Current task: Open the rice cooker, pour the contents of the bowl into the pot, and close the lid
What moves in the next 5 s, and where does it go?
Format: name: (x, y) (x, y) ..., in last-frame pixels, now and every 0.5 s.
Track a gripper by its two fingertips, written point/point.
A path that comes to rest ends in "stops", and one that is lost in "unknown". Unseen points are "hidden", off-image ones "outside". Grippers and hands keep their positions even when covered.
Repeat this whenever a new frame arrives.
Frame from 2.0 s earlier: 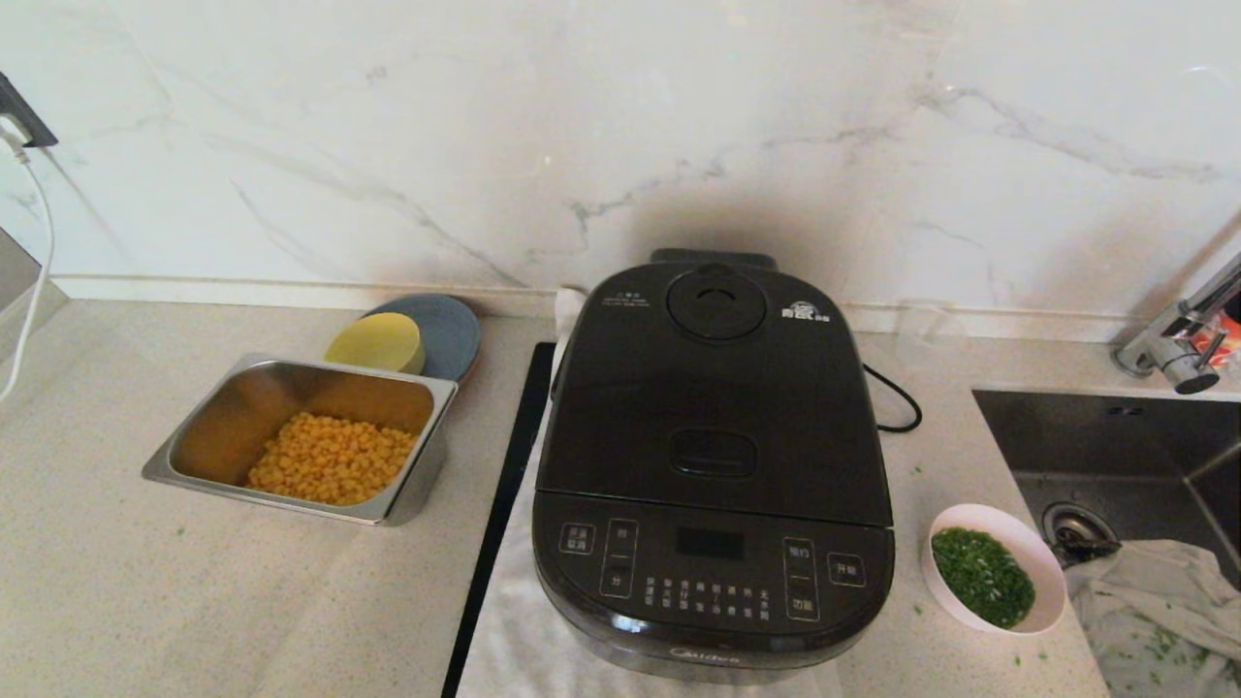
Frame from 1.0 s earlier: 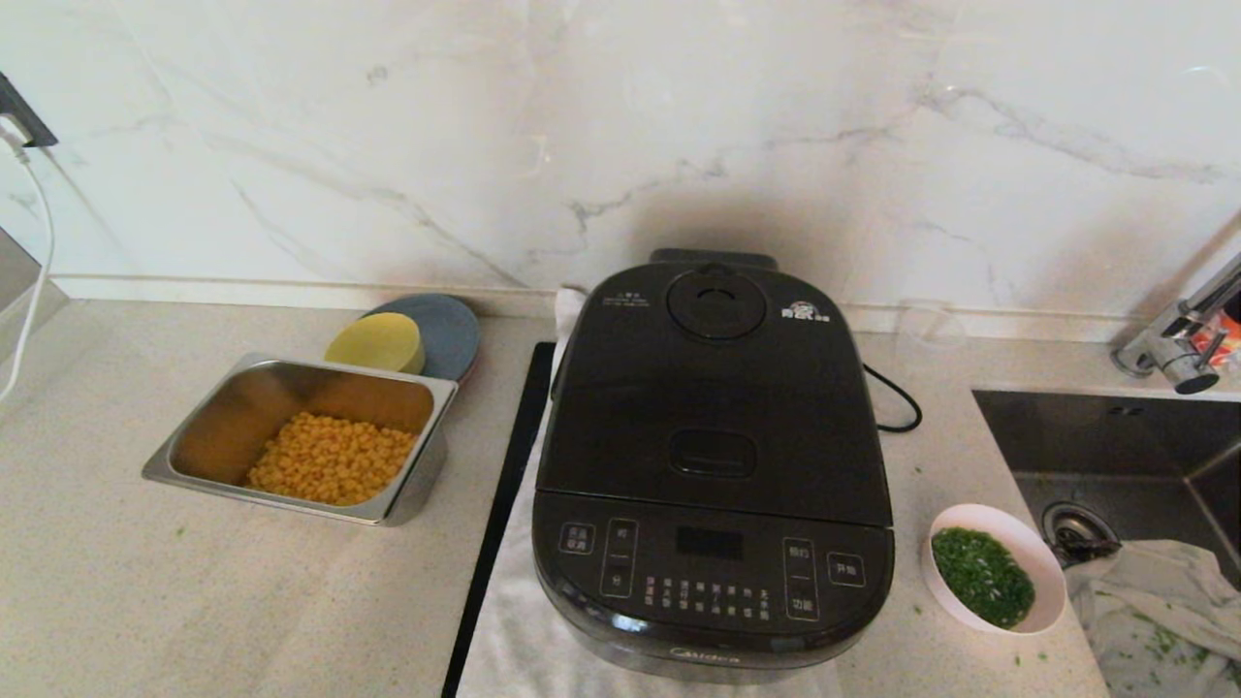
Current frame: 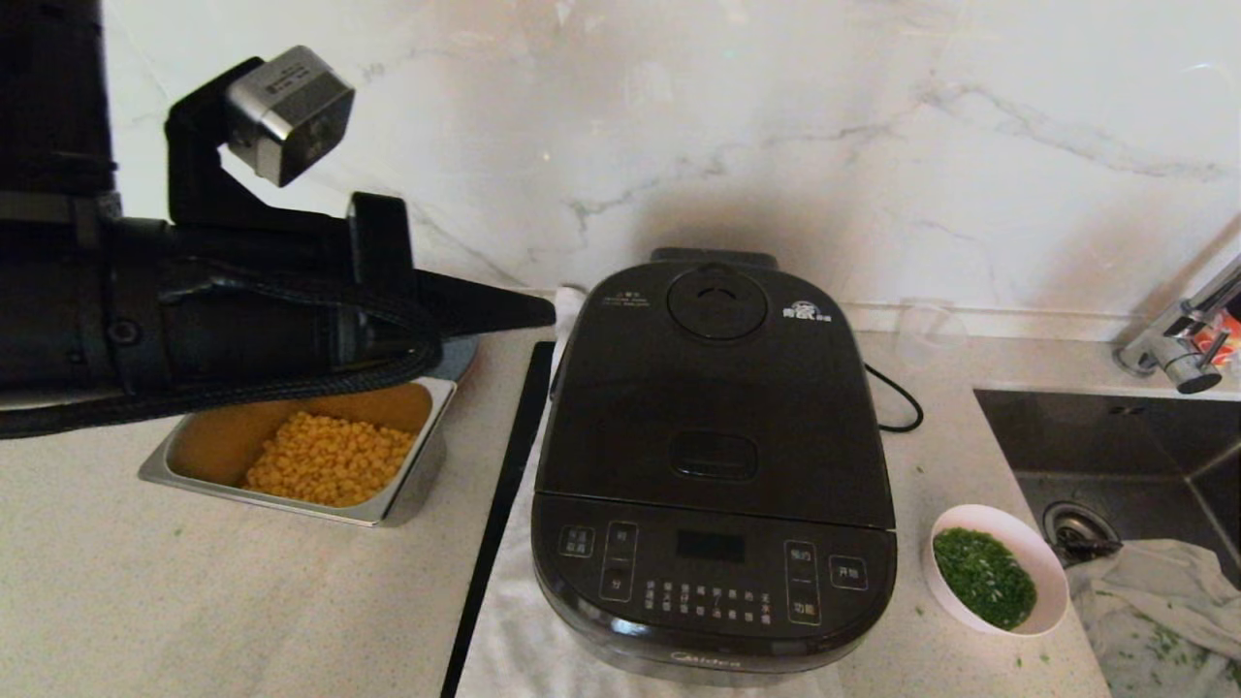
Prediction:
black rice cooker lid: (714, 392) (714, 392) (714, 392) (714, 392) (714, 392) (721, 366) (732, 332) (742, 298) (752, 202) (756, 157) (756, 157)
robot's left gripper: (545, 333)/(546, 333) (675, 413)/(676, 413) (685, 424)/(686, 424) (697, 443)/(698, 443) (698, 460)/(699, 460) (694, 467)/(695, 467) (680, 457)/(681, 457) (667, 312)/(668, 312) (514, 49)/(515, 47) (374, 417)/(374, 417) (561, 464)/(562, 464)

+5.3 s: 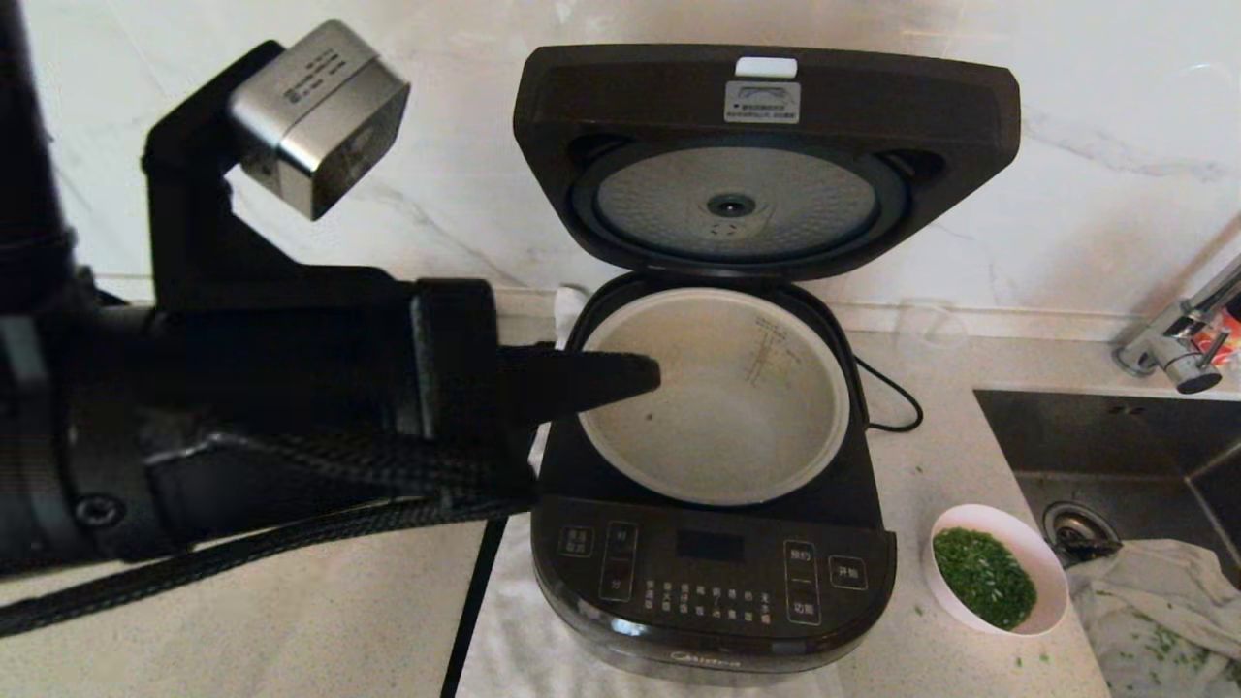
black rice cooker lid: (756, 157) (756, 156) (756, 156) (756, 151) (756, 132) stops
robot's left gripper: (645, 400)/(646, 400) (737, 299)/(739, 299) (770, 217)/(772, 216) (787, 175)/(789, 175) (781, 138)/(783, 138) (769, 115)/(771, 114) (768, 122)/(769, 122) (736, 120)/(738, 120) (456, 218)/(457, 218) outside outside

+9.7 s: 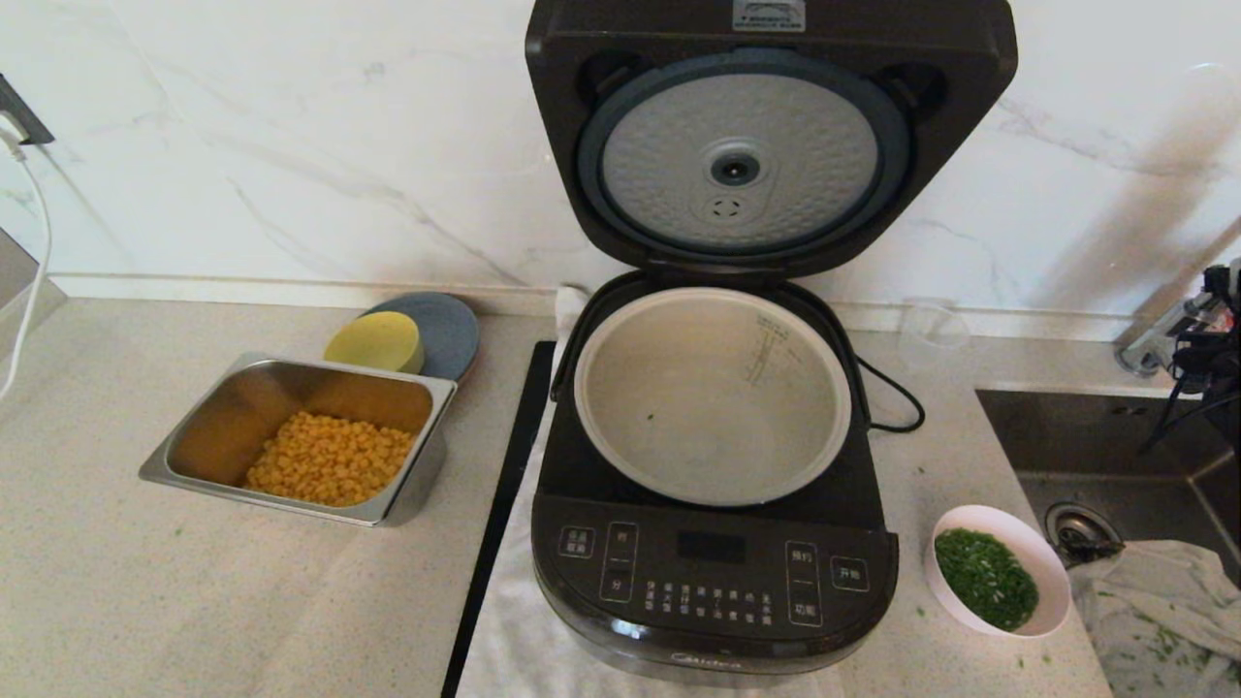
robot's right gripper: outside outside (1234, 299)/(1237, 299) (1221, 301)/(1224, 301) (1225, 307)/(1227, 308) (1225, 320)/(1227, 320) (1232, 337)/(1234, 337) outside (1145, 363)/(1147, 363) (1138, 587)/(1140, 587) outside

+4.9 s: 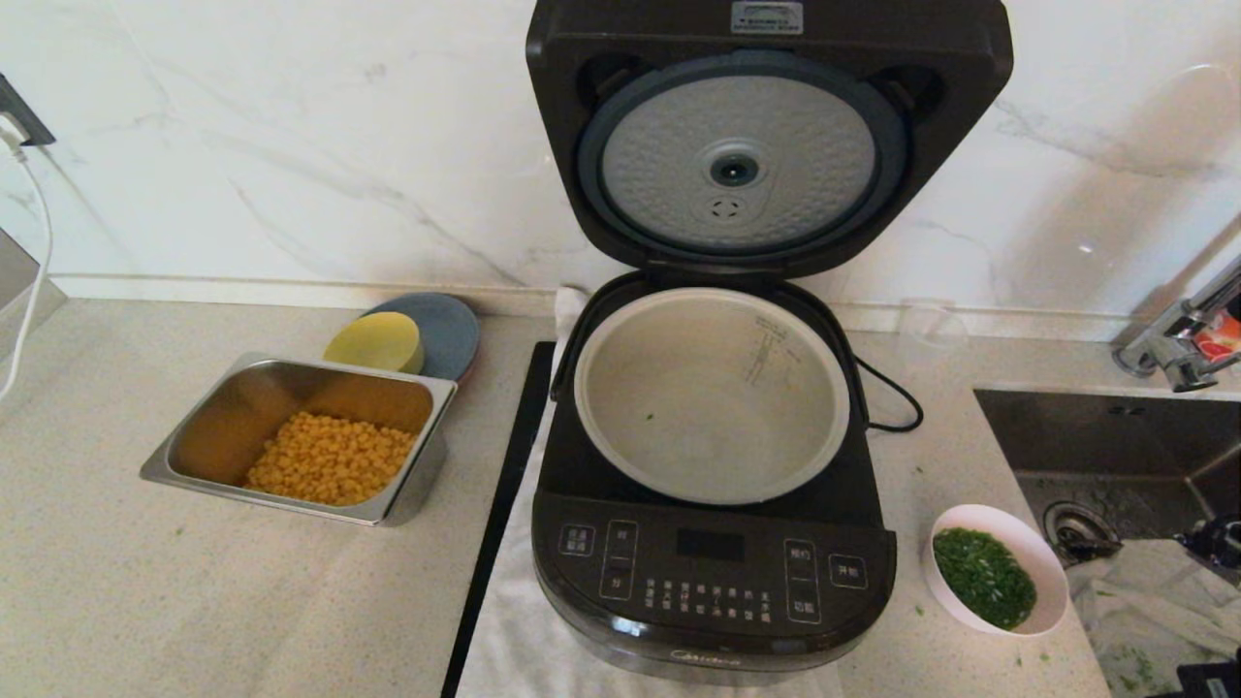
pink bowl of chopped greens: (995, 570) (995, 570) (995, 570) (996, 572) (999, 580) (999, 580) (1002, 582) (1013, 589) (1028, 594) (1062, 576) (1146, 535)
robot's right gripper: (1141, 694)/(1144, 695) outside outside (1013, 627)/(1123, 651) (993, 612)/(1108, 639) (1001, 592)/(1119, 626) (1007, 592)/(1125, 629) (1029, 603)/(1086, 622) (1054, 609)/(1060, 611) (1080, 596)/(1086, 599) (1172, 572)/(1177, 576)

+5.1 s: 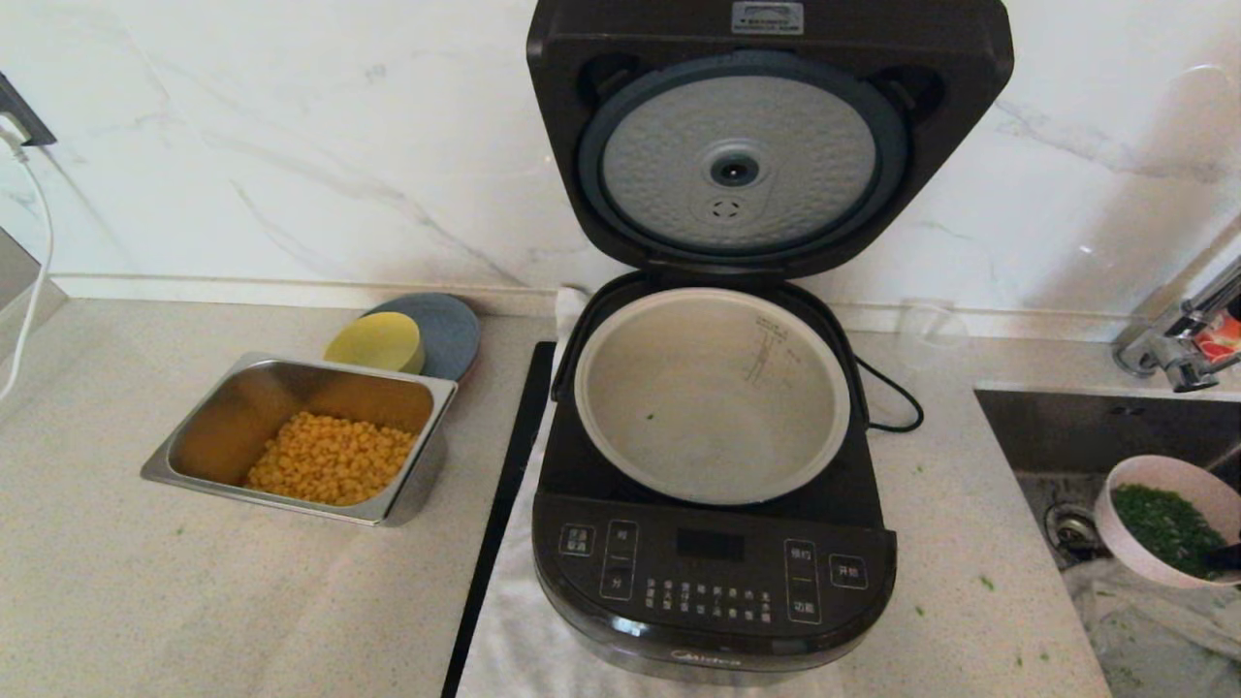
pink bowl of chopped greens: (1175, 522) (1235, 500) hidden hidden hidden hidden (1157, 456) (1073, 422) (1023, 377) (970, 358) (910, 355)
robot's right gripper: (1215, 562)/(1220, 566) outside outside outside outside outside (1187, 491)/(1191, 495) (1088, 448)/(1093, 451) (1039, 389)/(1044, 392) (983, 371)/(988, 374) (930, 356)/(935, 359)

